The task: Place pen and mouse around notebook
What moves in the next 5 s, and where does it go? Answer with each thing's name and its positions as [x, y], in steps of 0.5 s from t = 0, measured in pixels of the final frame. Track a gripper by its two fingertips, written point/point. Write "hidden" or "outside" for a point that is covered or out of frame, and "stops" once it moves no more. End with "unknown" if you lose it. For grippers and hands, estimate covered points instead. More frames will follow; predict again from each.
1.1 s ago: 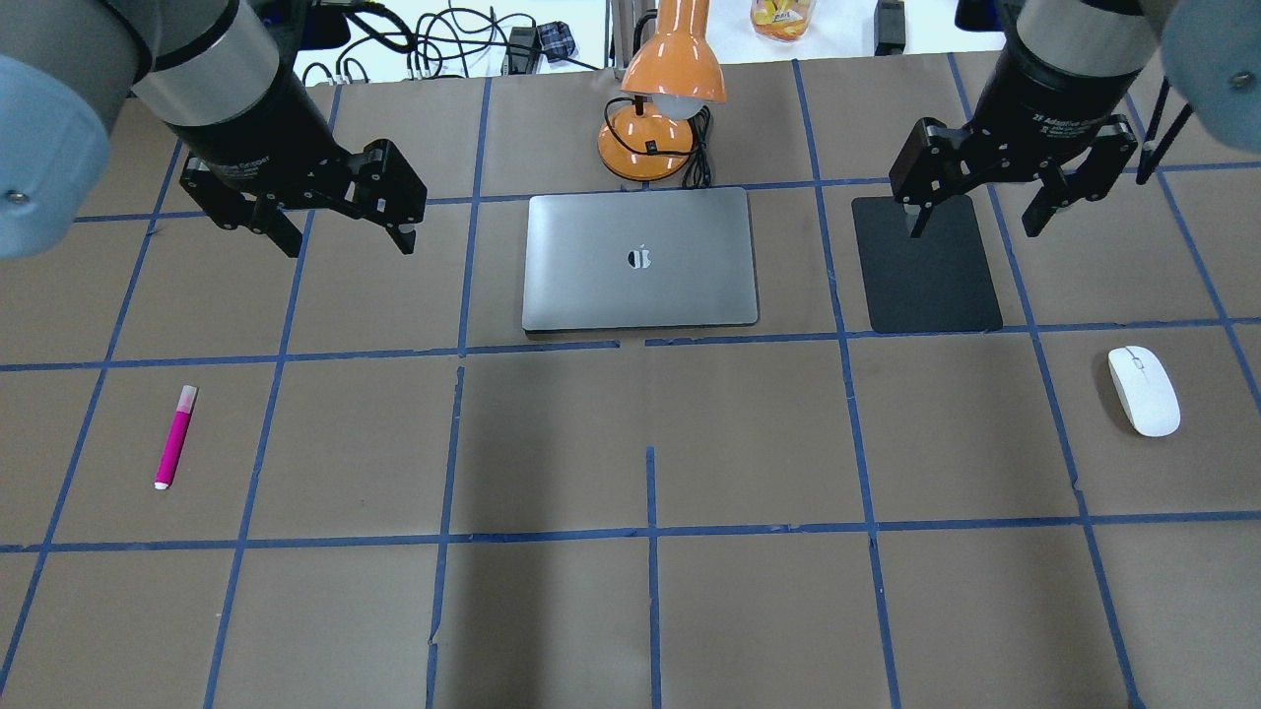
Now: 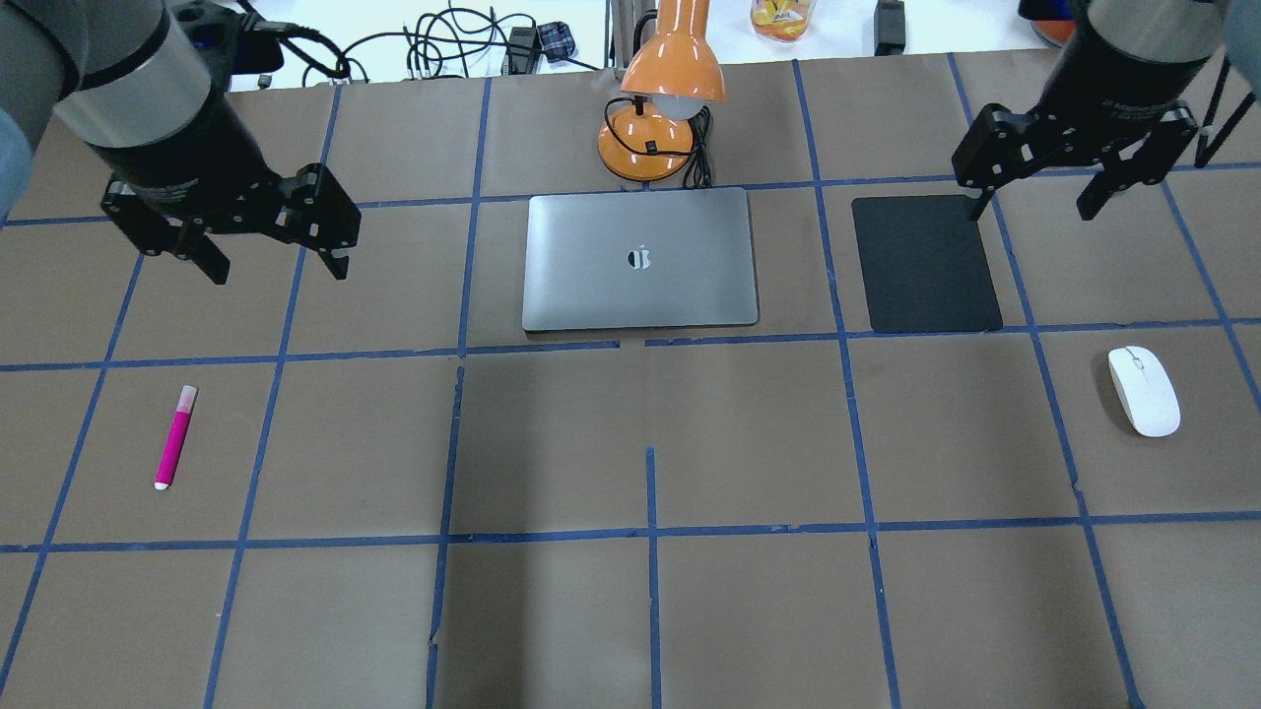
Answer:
pink pen: [175, 437] [175, 437] [175, 437] [175, 437] [184, 435] [195, 431] [206, 428] [282, 411] [431, 399] [582, 403] [628, 418]
white computer mouse: [1143, 390] [1143, 390] [1143, 390] [1143, 390] [1143, 390] [1143, 390] [1143, 390] [1143, 390] [1146, 392] [1144, 357] [1070, 305]
robot's left gripper: [200, 285]/[309, 282] [91, 337]/[179, 347] [101, 408]/[170, 417] [124, 428]/[184, 434] [137, 434]/[190, 439] [164, 439]/[176, 440] [185, 438]/[197, 436] [299, 412]/[312, 405] [473, 409]/[483, 398] [598, 407]/[602, 394] [650, 442]/[653, 430]
robot's right gripper: [998, 209]/[1100, 208] [1093, 214]/[1177, 208] [1104, 267]/[1177, 262] [1097, 320]/[1166, 317] [1093, 358]/[1163, 355] [1095, 361]/[1165, 356] [1093, 365]/[1160, 360] [1100, 367]/[1155, 364] [1109, 368]/[1152, 366] [1110, 338]/[1154, 336] [1037, 269]/[1080, 268]

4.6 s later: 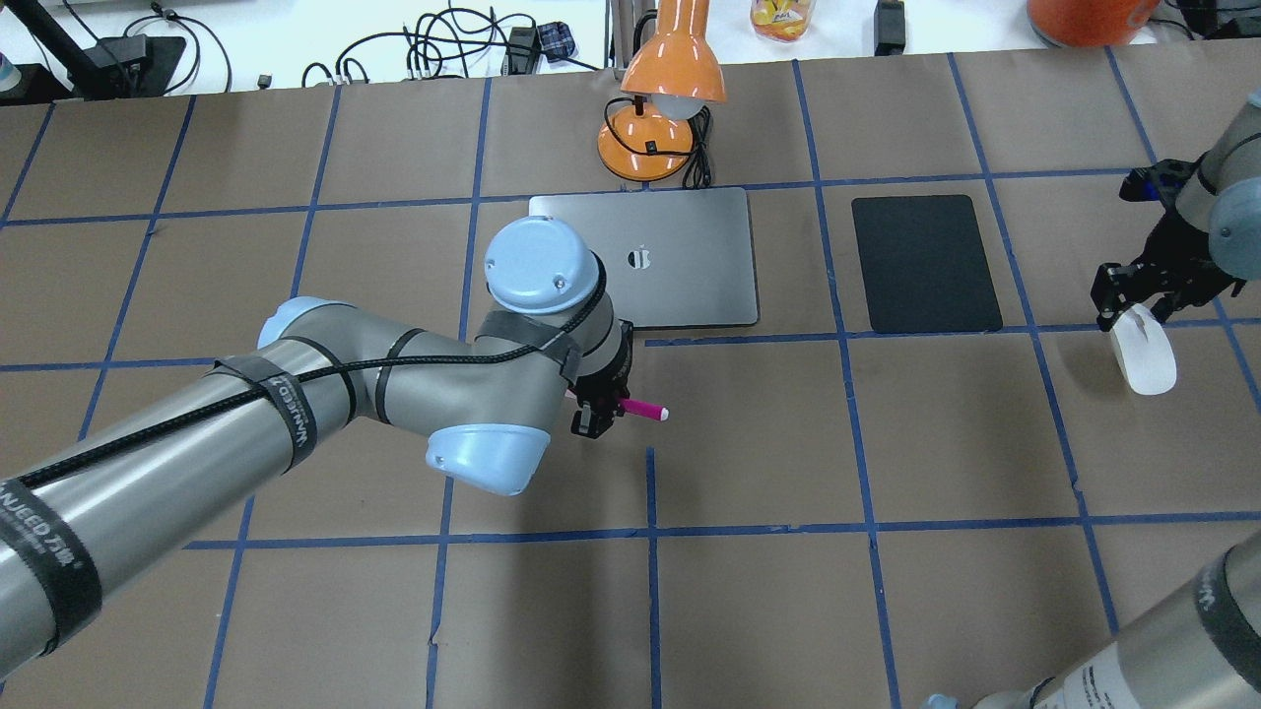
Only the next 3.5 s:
pink pen: [615, 404] [632, 422] [649, 440] stops
white computer mouse: [1143, 349] [1049, 292] [956, 236] [930, 234] [926, 244] stops
robot's left gripper: [616, 411]/[620, 399] [652, 446]/[655, 434] [654, 447]/[661, 418] [630, 407]/[668, 344] [529, 356]/[607, 314] [389, 303]/[488, 295] [306, 278]/[408, 271] [294, 262]/[396, 254]
robot's right gripper: [1103, 324]/[1147, 321] [1011, 255]/[1054, 255] [920, 205]/[960, 208] [904, 217]/[944, 220] [897, 211]/[960, 217] [929, 188]/[1004, 194] [936, 178]/[1034, 190] [930, 245]/[1043, 257]

